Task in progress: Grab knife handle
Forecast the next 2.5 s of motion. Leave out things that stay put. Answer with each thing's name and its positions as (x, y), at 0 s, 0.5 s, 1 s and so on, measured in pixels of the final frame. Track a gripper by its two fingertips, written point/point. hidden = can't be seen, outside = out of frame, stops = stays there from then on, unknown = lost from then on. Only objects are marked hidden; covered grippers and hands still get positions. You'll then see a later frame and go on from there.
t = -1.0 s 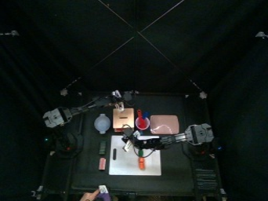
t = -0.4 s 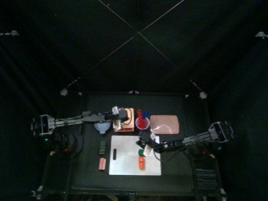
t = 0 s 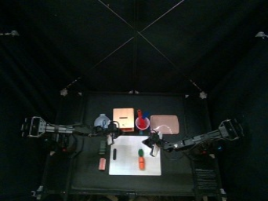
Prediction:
robot's left gripper: (125, 131)/(125, 136) (119, 143)/(119, 148) (119, 142)/(118, 147) (119, 140)/(118, 145) (119, 139)/(119, 144) (119, 138)/(119, 143)
robot's right gripper: (143, 144)/(143, 143) (148, 142)/(148, 142) (148, 142)/(149, 142) (149, 142)/(149, 142) (148, 136)/(149, 135) (147, 134)/(150, 128)

